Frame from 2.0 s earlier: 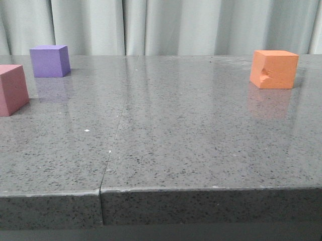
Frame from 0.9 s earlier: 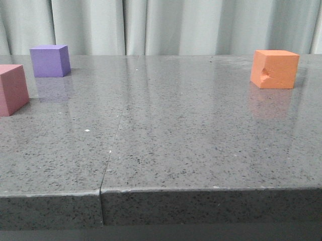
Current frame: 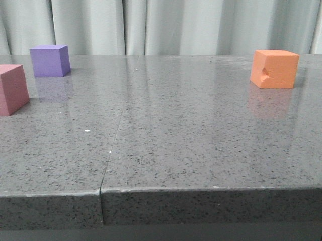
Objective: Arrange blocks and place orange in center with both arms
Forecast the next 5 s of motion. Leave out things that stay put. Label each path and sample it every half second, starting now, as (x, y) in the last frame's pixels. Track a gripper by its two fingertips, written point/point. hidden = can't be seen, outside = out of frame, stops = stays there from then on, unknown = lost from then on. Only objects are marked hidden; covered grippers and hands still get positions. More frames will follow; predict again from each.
orange block: (274, 69) (274, 69) (274, 69) (274, 69) (274, 69) (275, 69) (275, 63) (267, 49) (208, 39) (169, 51) (156, 64)
robot's right gripper: outside outside outside (302, 4)/outside (275, 46)/(312, 49) (264, 63)/(298, 66) (263, 66)/(288, 68) (254, 45)/(279, 48) (192, 33)/(218, 38) (146, 57)/(174, 64) (137, 63)/(164, 71)

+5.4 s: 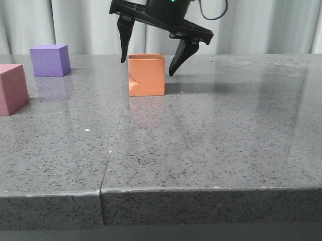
robot's right gripper: (131, 60)/(166, 71) (129, 61)/(166, 72) (148, 24)/(186, 33) (176, 23)/(187, 25) (213, 31)/(213, 31) (270, 54)/(271, 54) outside outside outside stops

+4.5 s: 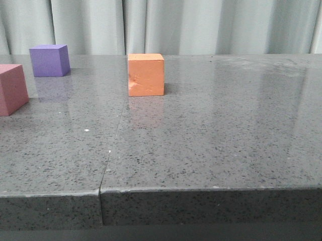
orange block: (146, 75) (146, 75) (146, 75) (146, 75) (146, 75) (146, 75) (147, 75) (140, 71) (103, 54) (60, 44) (20, 59)
robot's left gripper: outside outside outside outside (140, 9)/(148, 19) (143, 36)/(151, 46) (144, 43)/(150, 51) (142, 42)/(148, 48) (105, 11)/(120, 13) (47, 15)/(67, 17) outside/(22, 32)

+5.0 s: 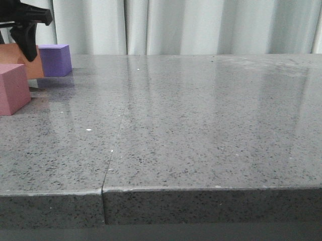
orange block: (18, 62) (22, 65) (28, 65) (29, 68) stops
robot's left gripper: outside/(21, 34) (3, 37)/(26, 38) (9, 37)/(33, 36) (5, 38)/(39, 36) outside outside outside outside outside outside outside

